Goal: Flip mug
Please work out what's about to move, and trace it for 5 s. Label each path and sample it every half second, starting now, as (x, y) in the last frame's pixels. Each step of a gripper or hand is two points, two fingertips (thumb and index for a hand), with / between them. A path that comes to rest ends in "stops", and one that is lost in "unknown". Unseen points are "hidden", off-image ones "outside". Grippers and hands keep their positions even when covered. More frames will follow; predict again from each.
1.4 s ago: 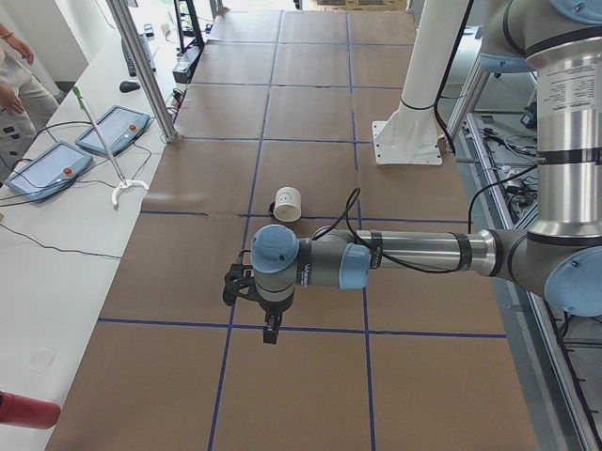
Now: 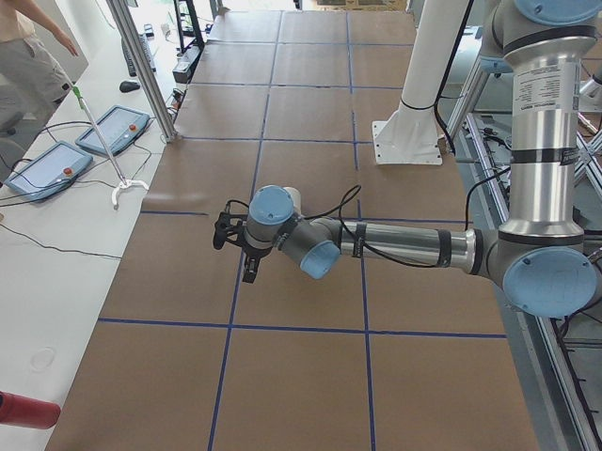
white mug with black handle: (287, 204) (287, 204) (287, 203) (287, 201) (287, 198) (285, 189) (283, 174) (280, 159) (285, 146) (292, 134) (294, 131)
black two-finger gripper: (248, 282)/(252, 273) (272, 250)/(275, 239) (279, 234)/(280, 223) (284, 219)/(284, 209) (288, 206)/(288, 196) (286, 196)/(286, 190) (282, 182)/(282, 177) (276, 167)/(276, 162) (282, 149)/(282, 144) (289, 131)/(290, 126) (288, 129)/(289, 124)
human hand on the left: outside outside outside outside outside (38, 83)/(39, 92) outside outside outside (26, 84)/(25, 93) (29, 82)/(29, 92)
human hand on the right: (70, 49)/(77, 56) (58, 39)/(65, 46) (55, 47)/(61, 54) (52, 56)/(59, 64) (50, 64)/(56, 71) outside outside outside outside outside outside

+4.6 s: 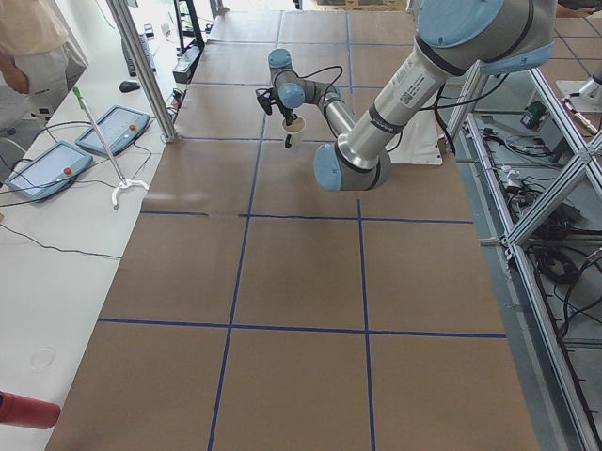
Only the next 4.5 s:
black two-finger gripper: (291, 126)/(292, 121) (287, 130)/(287, 125) (282, 135)/(283, 129) (272, 160)/(273, 153) (250, 234)/(251, 226) (251, 285)/(253, 276) (253, 337)/(254, 327) (254, 352)/(256, 342) stops
human hand on the left: (26, 84)/(25, 93) (30, 82)/(30, 91) (35, 80)/(35, 90) (43, 80)/(44, 89) (59, 83)/(63, 93) (67, 81)/(70, 90) (76, 79)/(77, 88) (80, 77)/(80, 87) stops
human hand on the right: outside outside outside outside (85, 42)/(90, 49) (89, 42)/(99, 48) (94, 42)/(108, 47) stops

